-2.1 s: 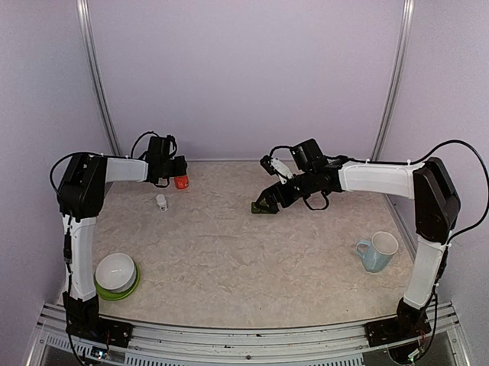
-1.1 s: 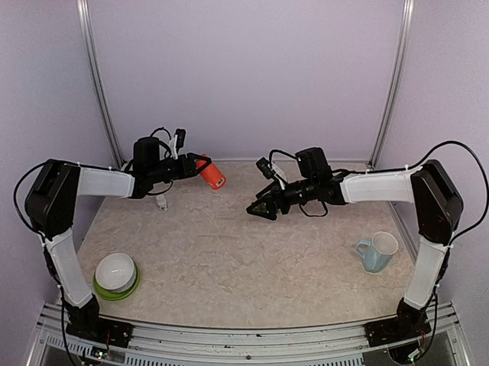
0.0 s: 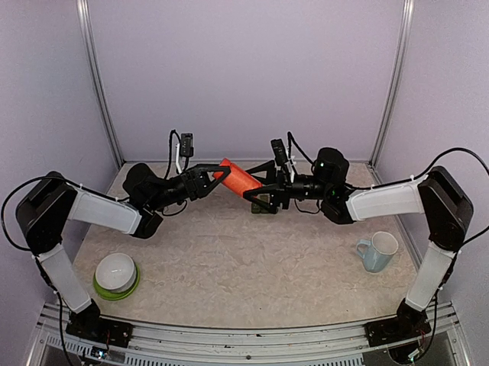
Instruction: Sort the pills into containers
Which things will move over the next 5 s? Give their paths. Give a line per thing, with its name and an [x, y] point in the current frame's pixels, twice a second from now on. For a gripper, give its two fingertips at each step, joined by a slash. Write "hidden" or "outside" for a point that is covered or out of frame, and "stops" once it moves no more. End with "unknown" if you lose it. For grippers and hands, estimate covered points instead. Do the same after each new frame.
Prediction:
red pill bottle: [241, 181] [244, 182] [242, 184] [241, 183] [244, 195] [247, 206] [248, 209] [246, 209] [248, 205] [248, 191] [241, 194]
red bottle cap: [223, 169] [226, 171] [225, 172] [225, 172] [225, 186] [225, 199] [227, 203] [225, 202] [228, 199] [231, 182] [223, 184]
robot's left gripper: [230, 167]/[229, 170] [233, 169]/[233, 173] [231, 171]/[232, 175] [230, 170]/[232, 175] [212, 168]/[215, 180] [216, 175]/[221, 200] [222, 186]/[224, 214] [223, 193]/[224, 212] [224, 192]/[226, 205] [225, 180]/[229, 180] [223, 174]/[232, 173]
robot's right gripper: [245, 195]/[245, 175] [238, 194]/[238, 177] [237, 196]/[236, 182] [236, 194]/[236, 184] [237, 205]/[235, 196] [246, 215]/[237, 210] [250, 217]/[239, 214] [247, 216]/[238, 214] [247, 214]/[239, 210] [242, 201]/[244, 189] [235, 204]/[237, 191]

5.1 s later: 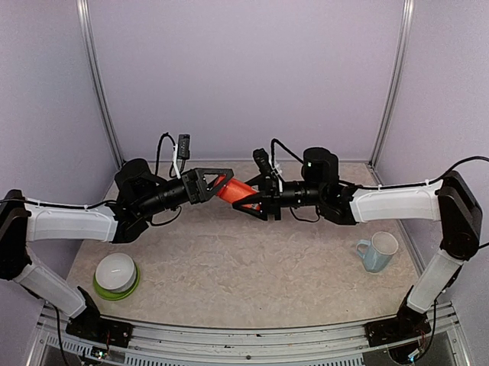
red pill bottle: [240, 194] [238, 194] [238, 190] [247, 175] [250, 180] [245, 187] [241, 191] [246, 185] [253, 177] [255, 176] [250, 184]
red bottle cap: [222, 185] [220, 184] [222, 179] [232, 164] [234, 169] [227, 177] [223, 181] [227, 174] [236, 164] [239, 164] [232, 172]
robot's left gripper: [223, 173]/[232, 172] [228, 172]/[236, 173] [227, 176]/[236, 176] [225, 177]/[234, 179] [214, 166]/[224, 168] [231, 162]/[239, 169] [235, 166]/[242, 174] [234, 169]/[242, 177] [234, 174]/[241, 182] [224, 164]/[232, 174] [232, 160]/[238, 173]
robot's right gripper: [234, 205]/[236, 192] [231, 204]/[235, 192] [232, 199]/[237, 188] [242, 184]/[249, 175] [245, 190]/[250, 179] [236, 198]/[238, 186] [234, 198]/[237, 187] [238, 193]/[242, 182] [248, 183]/[253, 173] [250, 187]/[253, 176] [243, 198]/[243, 185]

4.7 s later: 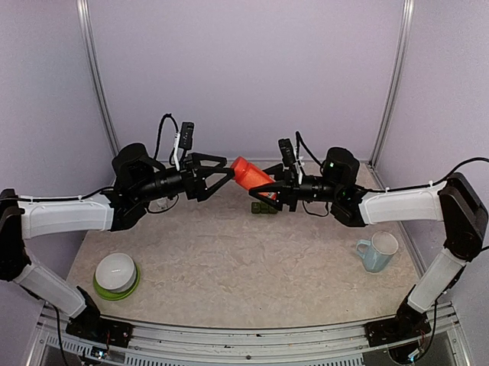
red pill bottle: [254, 179] [245, 189] [245, 189] [247, 184] [248, 182] [248, 183] [249, 183] [254, 181] [259, 179] stops
red bottle cap: [238, 167] [226, 176] [225, 175] [227, 172] [228, 169] [226, 171] [218, 168] [205, 174] [200, 190] [204, 197] hidden
robot's left gripper: [225, 160]/[233, 172] [236, 162]/[241, 175] [237, 162]/[242, 175] [235, 167]/[241, 177] [231, 169]/[237, 177] [229, 168]/[233, 172] [222, 163]/[227, 167] [202, 168]/[210, 167] [197, 194]/[207, 192] [199, 199]/[211, 196] [190, 198]/[203, 196]
robot's right gripper: [250, 191]/[251, 178] [240, 199]/[240, 186] [239, 196]/[240, 184] [241, 193]/[243, 181] [243, 191]/[245, 180] [244, 192]/[246, 181] [244, 193]/[246, 181] [250, 188]/[252, 176] [256, 190]/[258, 177] stops

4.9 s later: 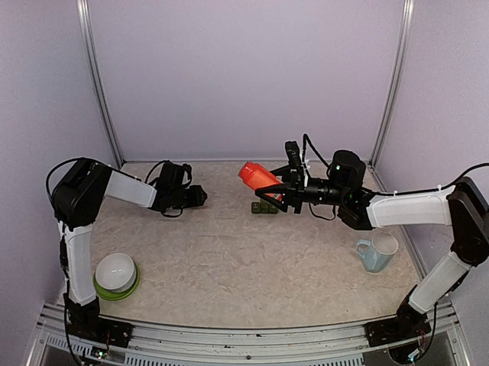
red pill bottle: [261, 180] [262, 179] [270, 178] [277, 180] [281, 181] [281, 181] [281, 181] [281, 181] [281, 181] [281, 185] [277, 201]
green pill organizer: [264, 207] [264, 207] [264, 207] [264, 207] [264, 207] [264, 207] [263, 207] [258, 210] [256, 213] [250, 224] [249, 225]
robot's left gripper: [192, 198]/[205, 196] [181, 195]/[199, 192] [188, 189]/[212, 187] [231, 188]/[256, 190] [244, 202]/[267, 205] [246, 205]/[264, 208] [247, 207]/[260, 209] [245, 210]/[255, 212] [243, 213]/[252, 214] [237, 222]/[246, 224] [230, 215]/[250, 220]
robot's right gripper: [258, 190]/[260, 178] [259, 189]/[261, 177] [265, 188]/[269, 176] [274, 191]/[278, 179] [276, 190]/[281, 179] [277, 190]/[282, 178] [277, 190]/[282, 178] [277, 191]/[282, 179] [277, 191]/[282, 179] [277, 193]/[281, 182] [274, 208]/[278, 198]

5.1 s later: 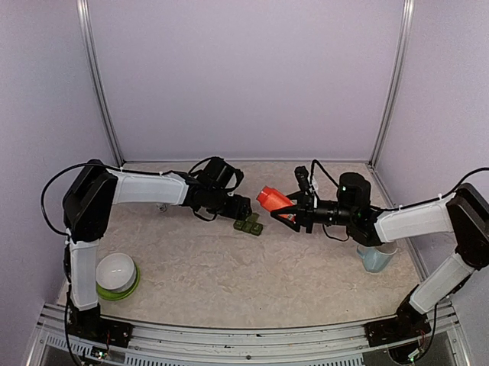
red pill bottle: [277, 204] [274, 211] [272, 213] stops
robot's left gripper: [228, 208]/[250, 213] [216, 199]/[237, 198] [226, 210]/[247, 214] [225, 215]/[247, 220] [225, 215]/[246, 219] [228, 218]/[246, 221] [227, 217]/[244, 220] [228, 217]/[245, 220] [228, 214]/[251, 218] [231, 215]/[248, 218] [232, 217]/[247, 219]
robot's right gripper: [273, 212]/[278, 202] [270, 221]/[275, 212] [267, 222]/[273, 213] stops

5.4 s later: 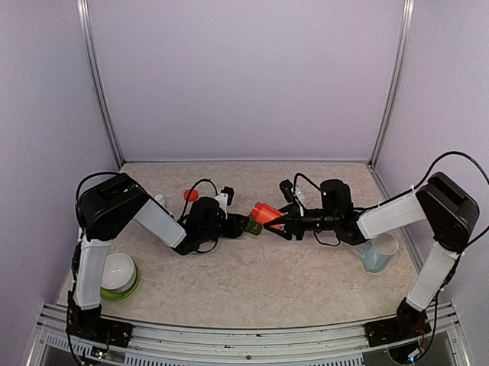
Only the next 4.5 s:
red pill bottle: [269, 216] [267, 218] [266, 219] [265, 221] [264, 223] [263, 225] stops
robot's right gripper: [266, 225]/[271, 216] [265, 226]/[270, 218] [265, 227]/[270, 219] [265, 228]/[270, 220] [263, 235]/[269, 228] [261, 232]/[267, 225] stops

